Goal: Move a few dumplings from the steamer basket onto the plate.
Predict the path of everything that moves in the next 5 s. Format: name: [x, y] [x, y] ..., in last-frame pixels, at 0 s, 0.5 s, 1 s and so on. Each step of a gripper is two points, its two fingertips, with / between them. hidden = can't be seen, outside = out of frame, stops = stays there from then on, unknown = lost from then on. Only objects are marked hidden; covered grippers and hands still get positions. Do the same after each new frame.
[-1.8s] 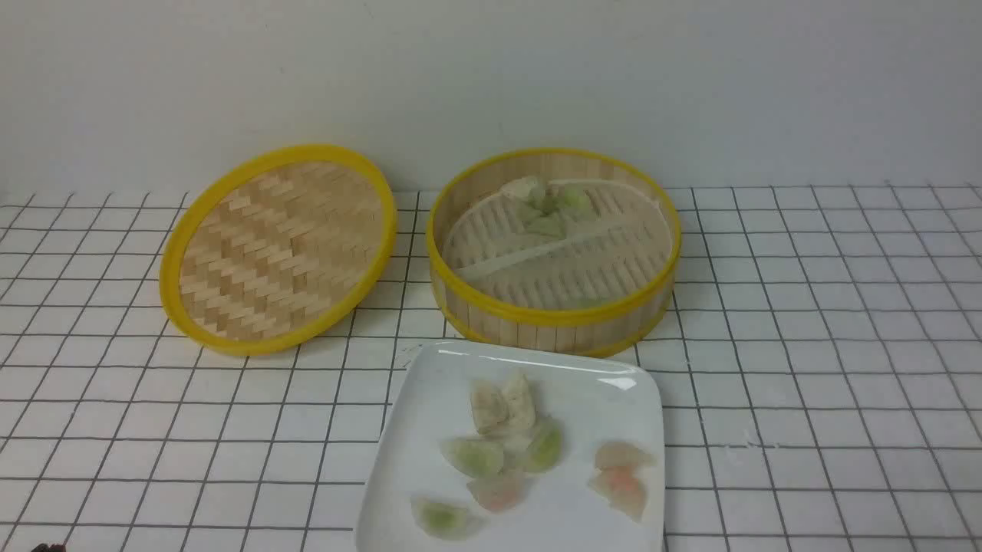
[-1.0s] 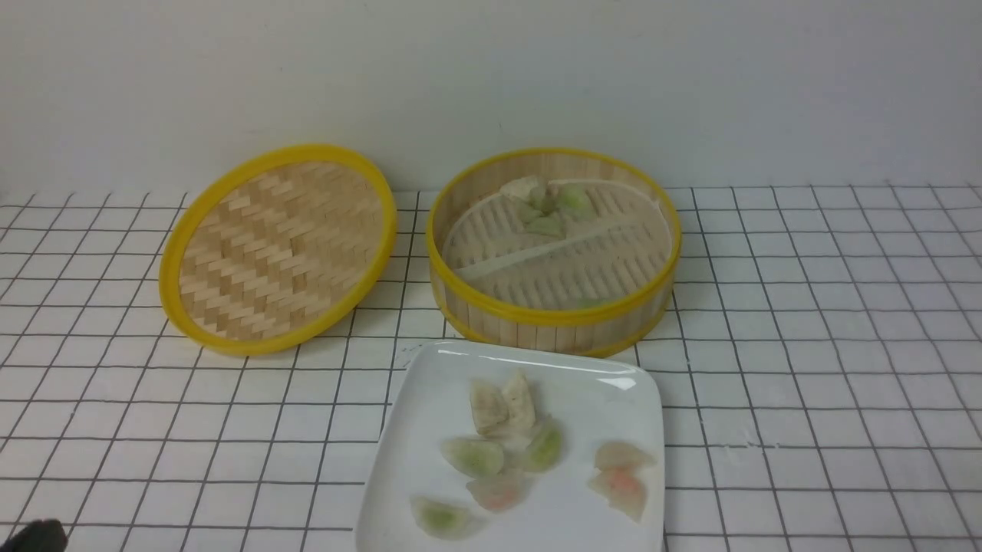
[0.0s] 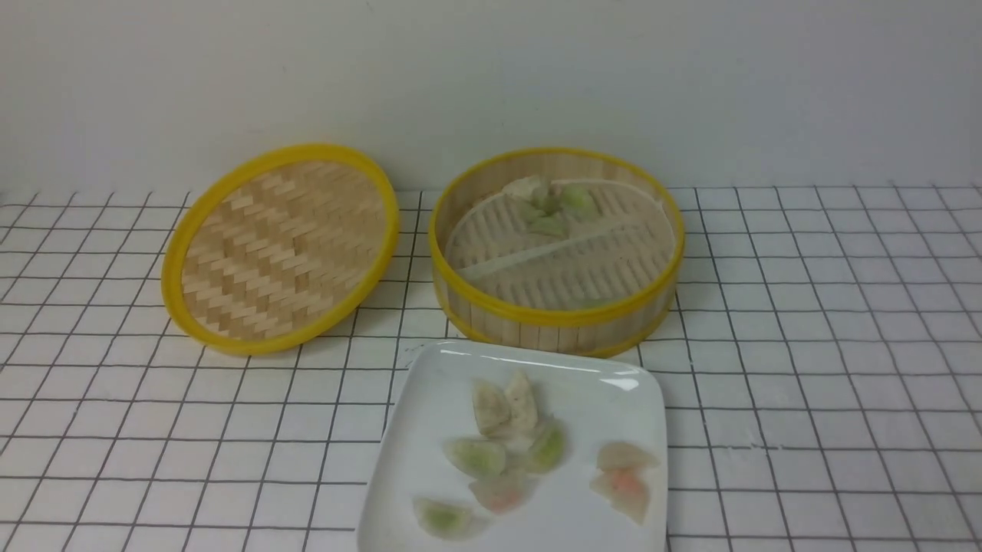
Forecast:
green dumpling: [574, 201] [574, 201] [574, 201] [574, 201] hidden hidden [566, 299] [576, 393] [583, 455] stops
robot's left gripper: outside [207, 254]/[207, 254] [212, 263]/[212, 263] [25, 208]/[25, 208] outside outside [20, 214]/[20, 214] [106, 290]/[106, 290] stops
robot's right gripper: outside outside [690, 107]/[691, 107] [592, 145]/[598, 144] [564, 215]/[601, 196] [573, 187]/[587, 180] [576, 88]/[595, 83] [564, 408]/[588, 397] [554, 226]/[606, 209] [532, 216]/[572, 200] [558, 215]/[568, 210]

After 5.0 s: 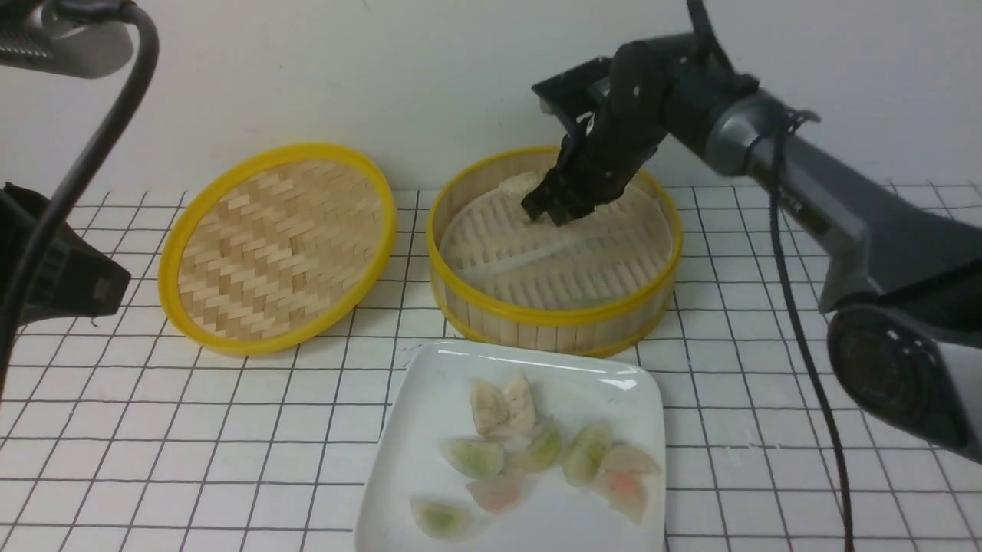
green dumpling: [543, 219] [588, 320] [594, 406] [579, 484] [568, 546] stops
robot's left gripper: [109, 290]/[109, 290] [92, 286]/[92, 286] [119, 289]/[119, 289] [330, 181]/[330, 181] [477, 168]/[479, 170] [505, 193]/[526, 221] [526, 221]/[535, 242] [511, 186]/[511, 186] [530, 218]/[531, 219] [510, 158]/[537, 190] [480, 132]/[482, 133]
robot's right gripper: [558, 215]/[568, 210] [612, 251]/[624, 246] [580, 501]/[601, 487] [597, 464]/[638, 434] [757, 295]/[779, 286] [786, 276]/[810, 270] [785, 277]/[809, 271] [785, 277]/[809, 271] [785, 277]/[809, 271] [785, 277]/[808, 271] [795, 275]/[819, 268]

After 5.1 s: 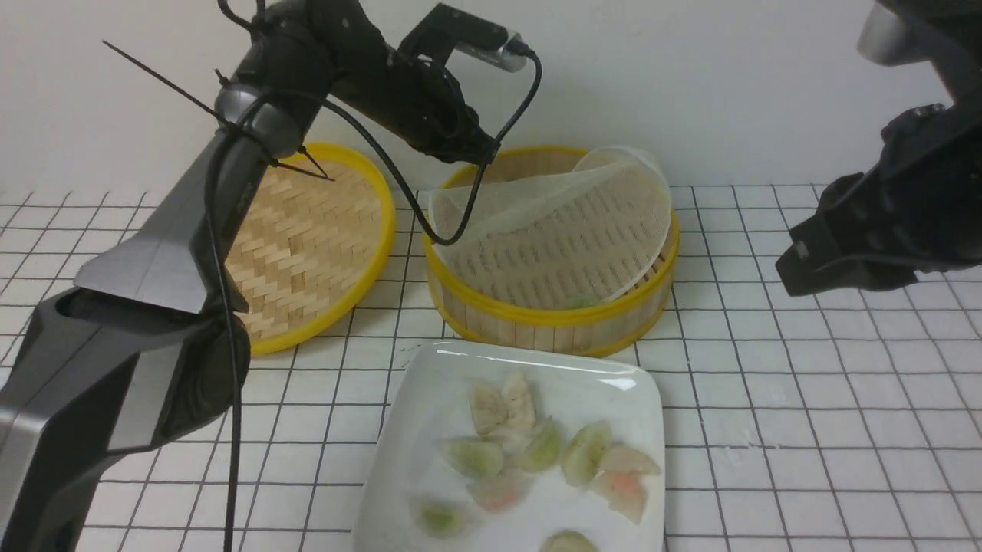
white dumpling: hidden hidden [508, 205] [497, 199] [497, 199] [497, 199] hidden hidden [474, 201] [474, 201] hidden
bamboo steamer basket: [551, 251] [549, 251] [540, 251] [534, 251] [534, 251] [534, 251] [532, 251] [530, 251] [521, 251] [519, 251] [509, 250]
white mesh steamer liner: [558, 233] [562, 235] [555, 238] [548, 239] [549, 239] [549, 239] [547, 239] [544, 239] [537, 237] [535, 236] [527, 236]
robot's left gripper: [483, 151]/[483, 151] [472, 205]/[489, 219] [471, 213]/[484, 228] [463, 219]/[463, 219] [464, 179]/[464, 179] [457, 203]/[471, 218] [446, 213]/[470, 237] [457, 222]/[464, 229] [447, 185]/[450, 188] [442, 179]/[443, 180] [419, 205]/[445, 229]

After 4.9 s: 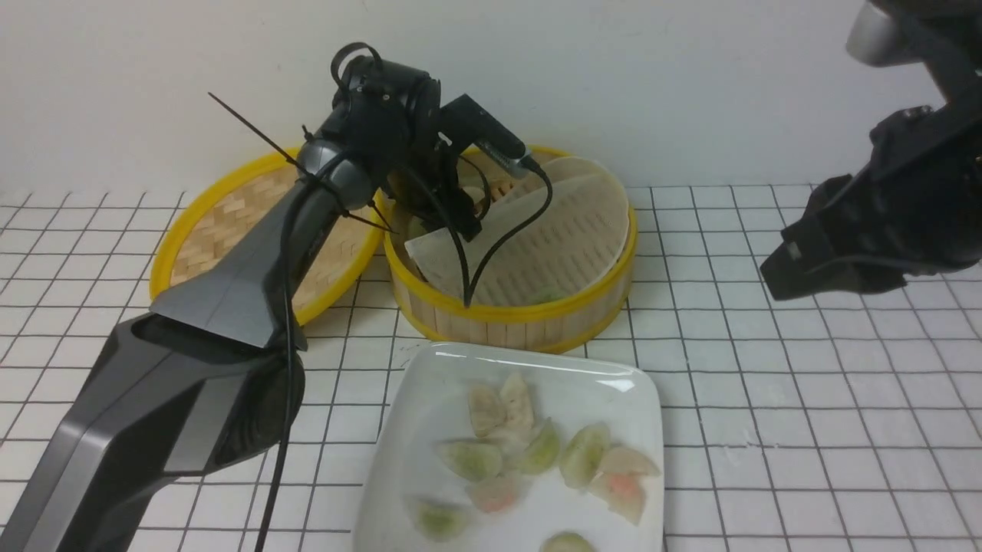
green dumpling: [416, 228] hidden hidden [434, 155] [459, 77] [467, 135] [477, 402] [542, 501] stops
pink dumpling: [499, 491] [499, 491] [499, 491] [499, 491] [499, 491] [499, 491] [499, 491] [497, 494] [519, 517] stops
robot's left gripper: [421, 205]/[445, 228] [436, 224]/[439, 227] [453, 204]/[453, 204] [454, 165]/[454, 165] [465, 35]/[465, 35] [484, 74]/[484, 74] [500, 364]/[500, 364] [544, 412]/[563, 426] [466, 263]/[469, 264] [145, 337]/[145, 337] [24, 456]/[24, 456]
robot's right gripper: [779, 279]/[803, 272] [779, 279]/[803, 272] [779, 279]/[802, 272] [779, 279]/[802, 272] [784, 272]/[807, 265] [859, 238]/[883, 229] [874, 236]/[899, 225] [883, 236]/[907, 223] outside outside outside

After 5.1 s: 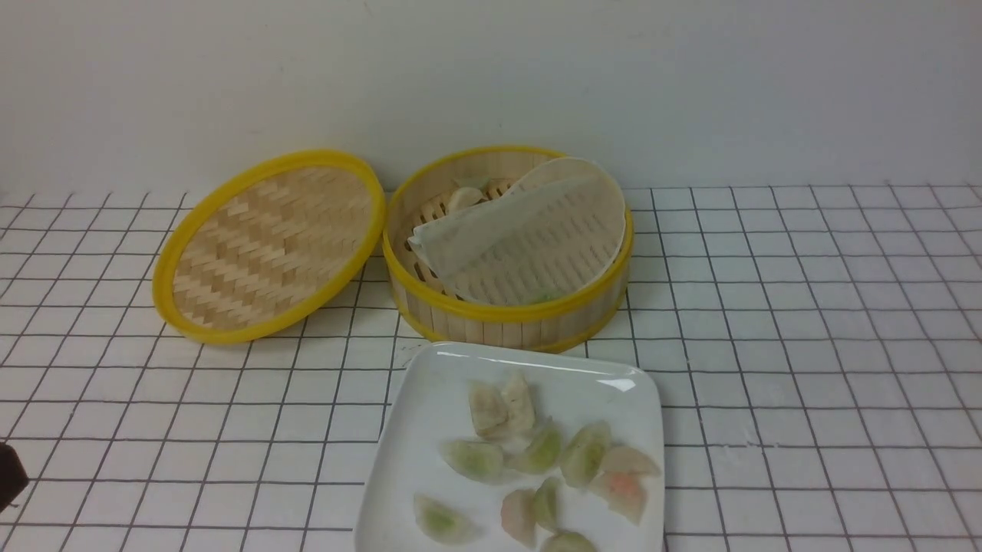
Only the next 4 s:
robot's left gripper: [9, 466]/[9, 466] [12, 475]/[12, 475] [52, 538]/[52, 538] outside stops

